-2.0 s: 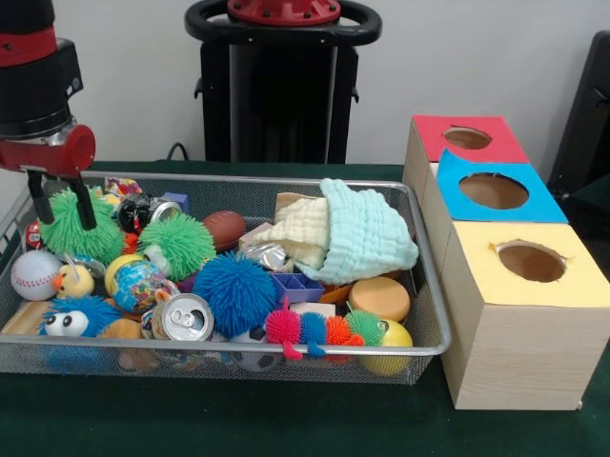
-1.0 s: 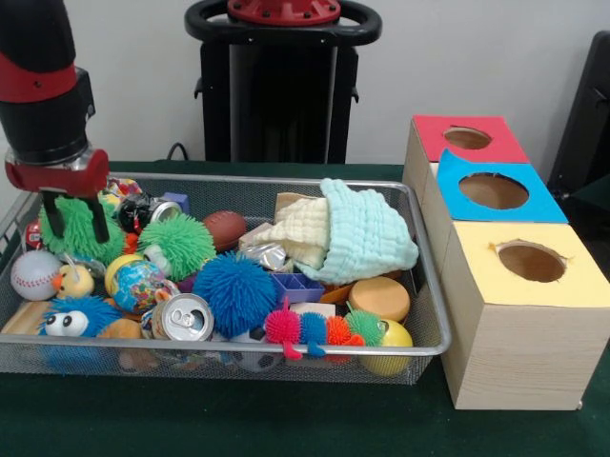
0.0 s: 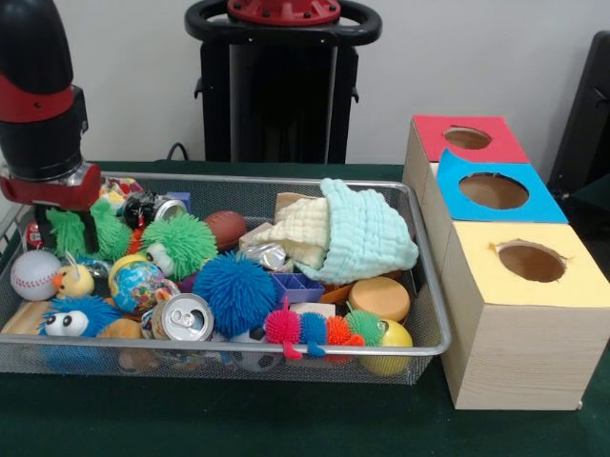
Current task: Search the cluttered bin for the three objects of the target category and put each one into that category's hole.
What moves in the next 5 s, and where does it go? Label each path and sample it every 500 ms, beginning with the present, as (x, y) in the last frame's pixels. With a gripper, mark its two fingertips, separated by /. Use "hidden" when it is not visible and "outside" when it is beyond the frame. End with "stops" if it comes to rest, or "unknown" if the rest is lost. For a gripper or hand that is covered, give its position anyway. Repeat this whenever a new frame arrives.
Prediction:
green spiky ball with eyes: (88, 228) (86, 224) (85, 221) (105, 165) (141, 144) (198, 170) (260, 189) (321, 250) (320, 257) stops
gripper: (85, 250)/(53, 247) (66, 243)/(66, 243) (67, 239)/(67, 239) (84, 179)/(84, 179) (122, 148)/(122, 148) (187, 180)/(187, 180) (257, 196)/(251, 197) (279, 194)/(245, 197) (232, 185)/(199, 185) (151, 176)/(120, 173) (112, 188)/(79, 183)

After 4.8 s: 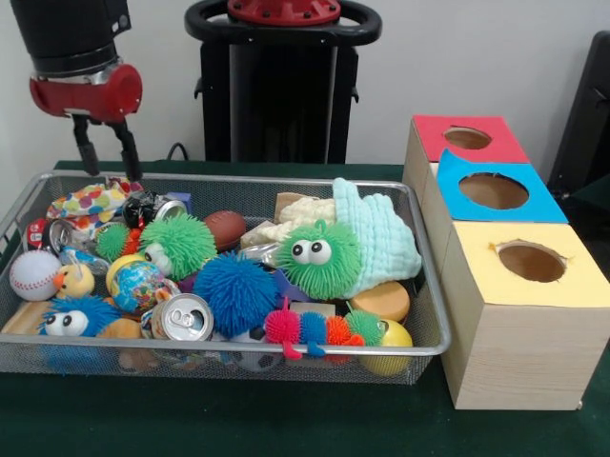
crushed clear plastic bottle: (85, 258) (85, 258) (85, 258) (85, 258) (83, 258) (84, 256) (82, 249) (78, 244) (77, 244) (77, 245) (79, 236)
yellow plush duck: (74, 283) (74, 283) (74, 283) (74, 283) (74, 283) (77, 281) (77, 277) (74, 275) (75, 275) (75, 275) (77, 269)
gripper: (128, 177)/(97, 173) (116, 201)/(83, 197) (131, 215)/(98, 211) (98, 222)/(66, 218) (77, 263)/(44, 259) (105, 291)/(71, 288) (100, 283)/(65, 278) (75, 270)/(41, 262) (80, 271)/(46, 263) (79, 275)/(46, 268) (81, 266)/(49, 258)

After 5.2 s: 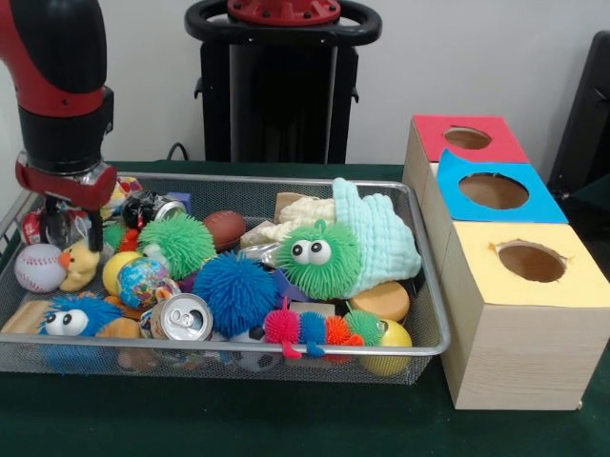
green spiky ball with eyes: (177, 247) (177, 247) (177, 247) (177, 247) (177, 247) (179, 247) (181, 249) (184, 251) (189, 251) (202, 250) (214, 249)
crumpled polka-dot paper: (95, 200) (94, 200) (95, 202) (99, 198) (107, 196) (114, 194) (114, 198) (112, 205) (116, 214) (128, 223) (139, 231)
crushed clear plastic bottle: (80, 231) (94, 234) (94, 235) (90, 250) (92, 256) (98, 258) (104, 262) (109, 265) (118, 266) (139, 264) (157, 263)
multicolored spiky caterpillar toy: (137, 242) (136, 243) (136, 244) (133, 246) (134, 247) (138, 248) (142, 251) (146, 254) (153, 257) (172, 263) (187, 268)
yellow plush duck: (78, 266) (78, 274) (74, 276) (63, 282) (59, 284) (58, 285) (55, 288) (51, 296) stops
white baseball: (40, 268) (37, 274) (35, 276) (32, 280) (29, 284) stops
blue globe ball: (143, 284) (143, 284) (143, 284) (143, 284) (141, 285) (141, 287) (137, 289) (135, 293) (140, 294) (142, 297) (145, 299)
yellow ball: (127, 275) (127, 275) (127, 275) (127, 275) (127, 277) (131, 280) (135, 282) (142, 285) (149, 286) (159, 288) (168, 291)
crushed black can: (154, 211) (154, 211) (156, 212) (152, 214) (152, 214) (156, 214) (159, 215) (162, 215) (168, 217) (188, 216) (202, 215)
crushed red can: (46, 228) (47, 236) (48, 240) (50, 245) (54, 250) (58, 251) stops
silver-topped beige can: (183, 318) (183, 318) (183, 318) (183, 318) (183, 318) (183, 318) (183, 318) (184, 318) (189, 317) (194, 316) (197, 316)
blue spiky ball: (234, 293) (234, 293) (234, 293) (234, 293) (234, 293) (234, 293) (235, 293) (236, 293) (239, 292) (245, 291) (252, 290)
small brown football: (222, 230) (222, 230) (222, 230) (222, 230) (222, 230) (222, 230) (222, 230) (224, 230) (226, 230) (236, 229) (242, 228)
gripper: (86, 248)/(54, 239) (93, 207)/(64, 197) (100, 208)/(73, 197) (86, 231)/(62, 220) (90, 244)/(71, 236) (117, 246)/(102, 241) (124, 248)/(109, 245) (134, 254)/(120, 252) (142, 258)/(129, 259) (165, 260)/(152, 265) (186, 261)/(173, 269)

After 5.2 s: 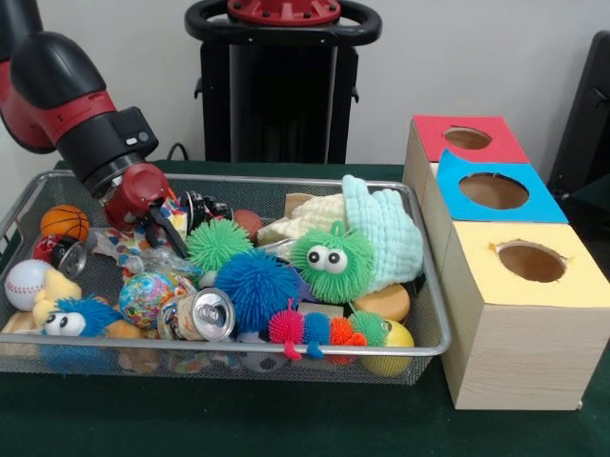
green spiky ball with eyes: (218, 248) (217, 249) (217, 249) (225, 241) (209, 237) (175, 238) stops
crumpled polka-dot paper: (143, 234) (145, 235) (144, 234) (157, 199) (189, 150) (225, 107) (267, 107) (233, 94) (212, 85) (233, 87) (225, 104)
crushed clear plastic bottle: (162, 264) (162, 265) (162, 263) (177, 204) (215, 135) (259, 83) (303, 89) (258, 71) (238, 50) (264, 48) (243, 73)
multicolored spiky caterpillar toy: (191, 269) (191, 270) (191, 269) (201, 226) (230, 168) (264, 119) (304, 127) (260, 114) (238, 101) (264, 99) (250, 122)
blue globe ball: (147, 300) (144, 301) (144, 301) (144, 289) (134, 271) (118, 257) (107, 245) stops
yellow ball: (172, 291) (170, 291) (170, 291) (145, 267) (126, 240) (121, 222) (140, 219) stops
crushed black can: (206, 214) (209, 212) (209, 212) (221, 202) (248, 197) (279, 199) stops
silver-topped beige can: (197, 316) (195, 316) (195, 316) (189, 318) (184, 319) stops
gripper: (190, 260)/(178, 270) (189, 262)/(184, 266) (188, 261)/(183, 265) (193, 196)/(186, 200) (220, 104)/(210, 106) (265, 72)/(254, 72) (308, 82)/(297, 80) (257, 65)/(246, 61) (238, 46)/(227, 42) (278, 47)/(266, 43) (262, 75)/(251, 71)

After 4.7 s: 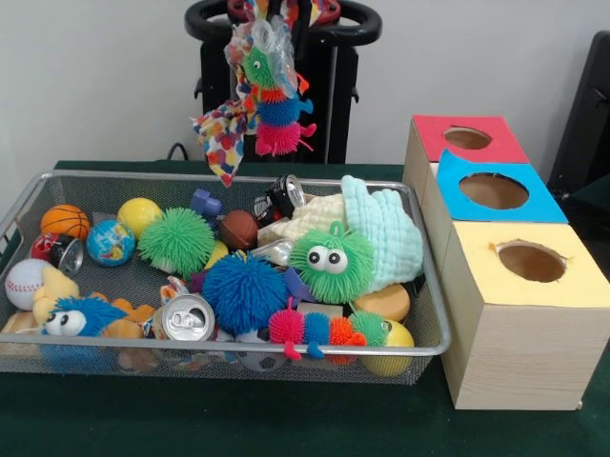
crumpled polka-dot paper: (246, 90) (211, 113) (186, 134) (189, 151) (196, 149) (167, 124) (191, 135) (214, 157) (220, 193) (219, 202) (219, 202)
crushed clear plastic bottle: (274, 52) (222, 86) (184, 119) (184, 144) (189, 146) (140, 134) (169, 145) (191, 208) (141, 266) (125, 277) (125, 277)
multicolored spiky caterpillar toy: (275, 103) (233, 135) (204, 163) (207, 179) (214, 182) (170, 171) (195, 181) (203, 230) (186, 261) (181, 266) (181, 266)
gripper: (282, 53)/(270, 49) (238, 91)/(227, 87) (196, 118)/(188, 113) (200, 143)/(192, 138) (208, 138)/(200, 133) (160, 129)/(154, 124) (187, 139)/(180, 134) (207, 146)/(196, 139) (209, 149)/(187, 136) (199, 151)/(178, 138) (134, 152)/(115, 139)

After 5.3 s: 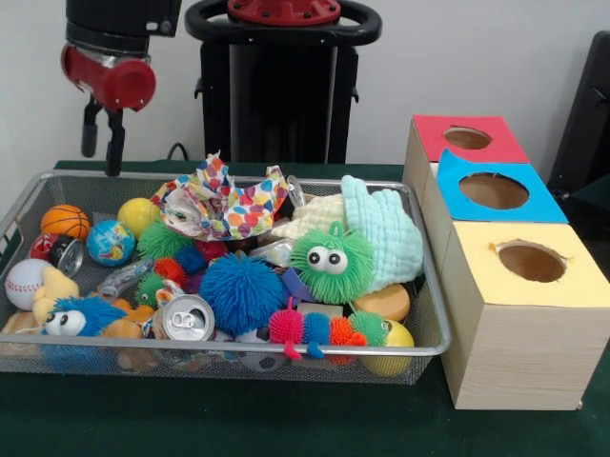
crumpled polka-dot paper: (219, 202) (219, 202) (219, 202) (219, 202) (219, 202) (220, 202) (223, 205) (223, 205) (223, 205) (225, 205) (235, 211)
crushed clear plastic bottle: (125, 277) (125, 277) (125, 277) (125, 277) (125, 275) (125, 276) (128, 282) (128, 282) (129, 283) (132, 287) (120, 282)
gripper: (104, 168)/(84, 153) (115, 247)/(86, 227) (116, 327)/(83, 305) (71, 325)/(40, 300) (73, 280)/(45, 255) (91, 256)/(64, 232) (103, 267)/(76, 244) (102, 267)/(76, 244) (105, 267)/(79, 244) (122, 273)/(97, 249) (149, 265)/(123, 241)

